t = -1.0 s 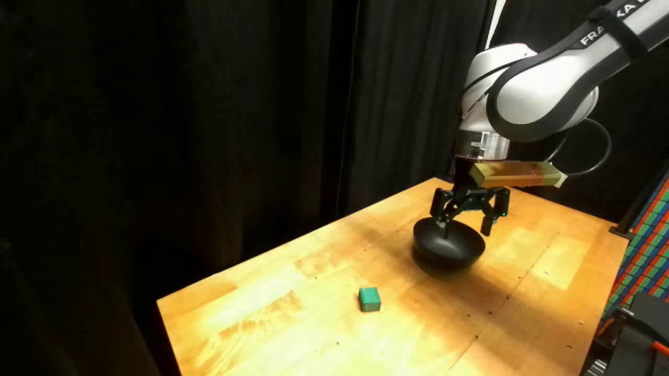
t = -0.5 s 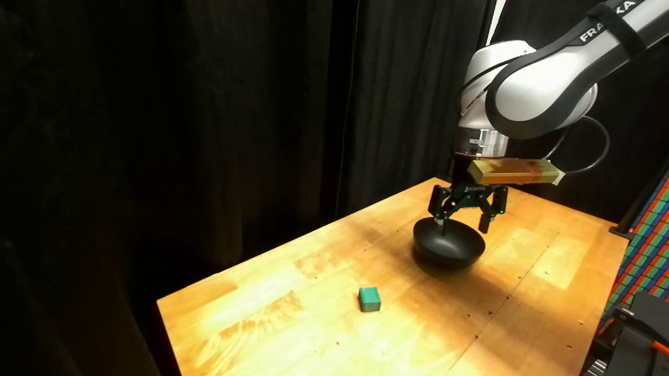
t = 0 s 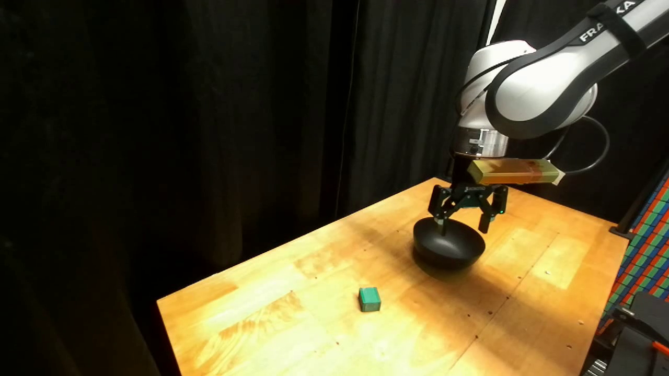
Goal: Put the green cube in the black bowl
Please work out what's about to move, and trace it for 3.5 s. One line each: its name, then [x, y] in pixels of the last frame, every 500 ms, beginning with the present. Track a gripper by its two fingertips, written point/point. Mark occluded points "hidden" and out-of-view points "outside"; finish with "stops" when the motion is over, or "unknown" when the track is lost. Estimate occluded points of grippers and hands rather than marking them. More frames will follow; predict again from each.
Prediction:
green cube: [369, 300] [369, 300] [369, 300] [369, 300] [377, 300] [391, 277] [413, 236] [431, 219]
gripper: [481, 232]/[444, 235] [465, 242]/[427, 243] [414, 291]/[374, 296] [387, 303]/[350, 317] [382, 292]/[362, 300] [398, 284]/[382, 291] [420, 226]/[405, 231] [448, 214]/[426, 219]

